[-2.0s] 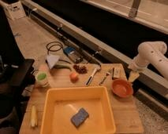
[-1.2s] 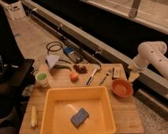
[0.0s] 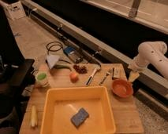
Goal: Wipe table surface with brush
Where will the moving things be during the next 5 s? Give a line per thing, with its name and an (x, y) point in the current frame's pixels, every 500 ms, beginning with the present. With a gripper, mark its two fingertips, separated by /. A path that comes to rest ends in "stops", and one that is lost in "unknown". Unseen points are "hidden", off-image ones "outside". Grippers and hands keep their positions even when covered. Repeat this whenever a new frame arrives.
robot's right gripper: (130, 82)/(128, 69) (124, 78)/(120, 65) (111, 80)/(101, 68) (110, 80)/(99, 68) (102, 75)/(93, 66) (95, 74)/(85, 65) (95, 74)/(86, 65) (95, 74)/(86, 65) (96, 75)/(86, 68) (97, 76)/(87, 69) (98, 76)/(88, 69)

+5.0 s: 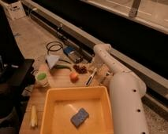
white brush with black grip: (93, 75) (93, 75) (92, 77) (90, 78) (89, 80) (89, 80) (89, 79) (84, 81) (85, 80) stops
robot's right gripper: (98, 76)/(88, 69) (97, 74)/(94, 72) (94, 73)/(94, 73) (92, 76)/(91, 75) (91, 78)/(90, 77) (92, 79)/(91, 78) (91, 77)/(91, 77) (85, 79)/(84, 79) (89, 81)/(89, 81) (94, 77)/(93, 76) (89, 75)/(88, 75)

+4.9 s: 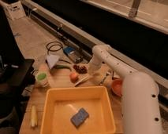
white brush with black grip: (86, 78) (87, 81) (92, 81) (89, 81) (87, 81) (88, 80) (91, 79) (88, 80) (89, 81) (92, 79) (87, 78)
robot's right gripper: (90, 75)/(89, 75) (88, 79)/(88, 79) (95, 78)/(95, 77) (93, 73)/(93, 73) (89, 78)/(89, 77) (95, 81)/(94, 80) (95, 77)/(94, 77) (90, 76)/(89, 75) (91, 80)/(90, 79) (96, 77)/(95, 76) (92, 74)/(92, 73)

